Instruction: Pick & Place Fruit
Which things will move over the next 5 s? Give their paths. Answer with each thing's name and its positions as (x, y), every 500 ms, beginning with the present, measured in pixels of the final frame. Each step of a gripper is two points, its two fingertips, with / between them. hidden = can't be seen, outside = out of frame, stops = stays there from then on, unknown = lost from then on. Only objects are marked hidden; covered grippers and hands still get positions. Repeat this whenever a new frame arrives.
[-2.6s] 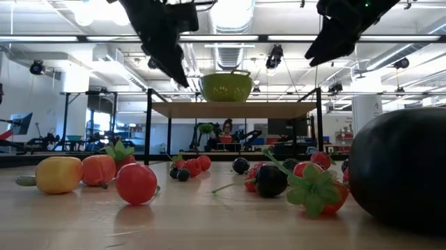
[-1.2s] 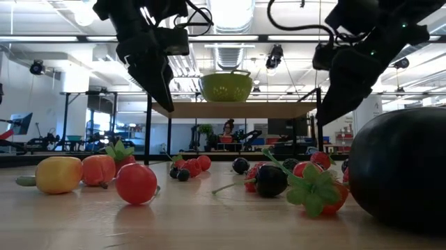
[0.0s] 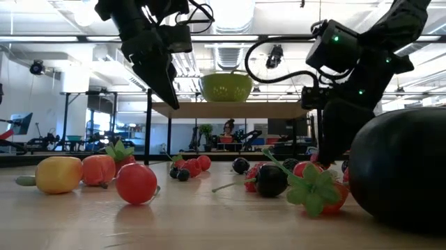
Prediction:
small red strawberry: (320, 161) (321, 161) (321, 161) (317, 154) (306, 138) (321, 160) hidden hidden hidden hidden hidden
robot's right gripper: (318, 172)/(319, 170) (317, 176)/(319, 172) (317, 171)/(318, 169) (317, 169)/(318, 168) (279, 110)/(278, 114) (256, 29)/(256, 32) (313, 94)/(312, 96) (335, 117)/(329, 122) (311, 99)/(304, 106) (301, 85)/(292, 93) (293, 108)/(285, 112)

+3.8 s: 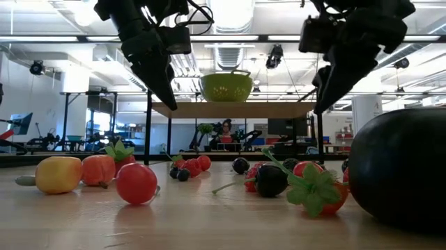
blackberry: (291, 166) (291, 166) (291, 166) (291, 166) (291, 166) (291, 166) (291, 166) (291, 166) hidden hidden (286, 147)
robot's right gripper: (322, 106)/(316, 114) (302, 90)/(294, 97) (296, 92)/(287, 98) (295, 133)/(285, 135) (294, 167)/(283, 164) (289, 176)/(281, 172) (292, 171)/(287, 169) (294, 170)/(291, 169) (309, 179)/(302, 176) (307, 178)/(302, 176) (291, 149)/(284, 149)

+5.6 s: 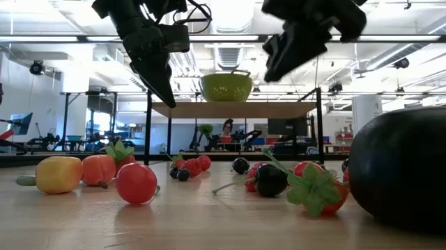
blackberry: (270, 76) (256, 53) (242, 53) (236, 71) hidden hidden hidden hidden hidden hidden hidden
robot's left gripper: (178, 106)/(176, 101) (178, 106)/(176, 101) (178, 106)/(177, 101) (178, 106)/(177, 101) (179, 106)/(178, 101) (179, 106)/(177, 101) (175, 106)/(173, 101) (171, 59)/(169, 46) (149, 39)/(144, 23) (141, 32)/(135, 16) (131, 29)/(124, 13)
robot's right gripper: (271, 79)/(266, 81) (252, 45)/(250, 47) (239, 57)/(240, 57) (235, 74)/(236, 74) (235, 71)/(237, 72) (241, 35)/(243, 40) (257, 28)/(256, 32) (270, 41)/(269, 43) (289, 48)/(289, 49) (299, 56)/(299, 56) (310, 79)/(310, 79)

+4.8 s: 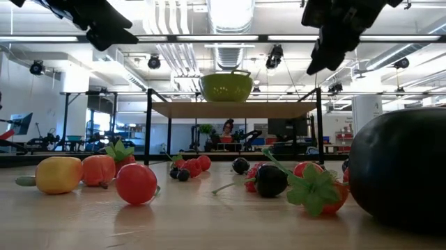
robot's left gripper: (135, 35)/(128, 19) (129, 24)/(121, 9) (125, 24)/(116, 8) (111, 27)/(100, 11) (96, 27)/(83, 11) stops
robot's right gripper: (308, 74)/(308, 74) (312, 82)/(312, 82) (316, 79)/(316, 79) (330, 73)/(327, 78) (354, 90)/(349, 100) (370, 119)/(368, 127) (360, 135)/(354, 139) (359, 156)/(352, 156) (366, 181)/(358, 175) (356, 174)/(350, 171) (355, 173)/(351, 171)

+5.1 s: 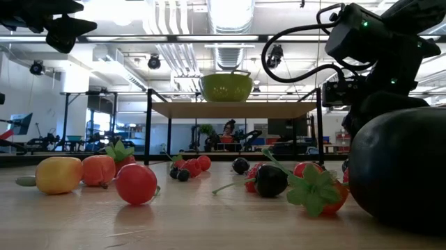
robot's right gripper: (355, 173)/(351, 171) (355, 173)/(352, 171) (354, 172)/(351, 171) (338, 161)/(335, 161) (330, 152)/(328, 152) (369, 160)/(365, 158) (377, 161)/(372, 159) (392, 163)/(390, 158) (403, 171)/(400, 165) (399, 174)/(398, 170) (391, 173)/(391, 170)

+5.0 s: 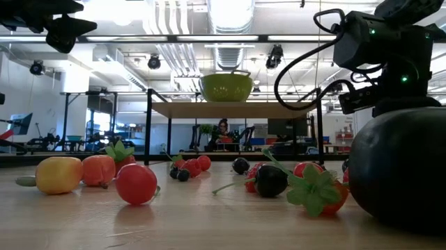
small red strawberry: hidden (350, 150) (307, 122) (256, 65) (250, 41) (253, 44) hidden hidden hidden hidden hidden
robot's right gripper: (391, 173)/(391, 170) (348, 162)/(348, 162) (302, 126)/(301, 129) (250, 66)/(251, 69) (241, 39)/(242, 43) (245, 48)/(247, 51) (238, 57)/(240, 60) (233, 75)/(235, 77) (237, 79)/(239, 81) (237, 79)/(241, 83) (239, 71)/(243, 76)

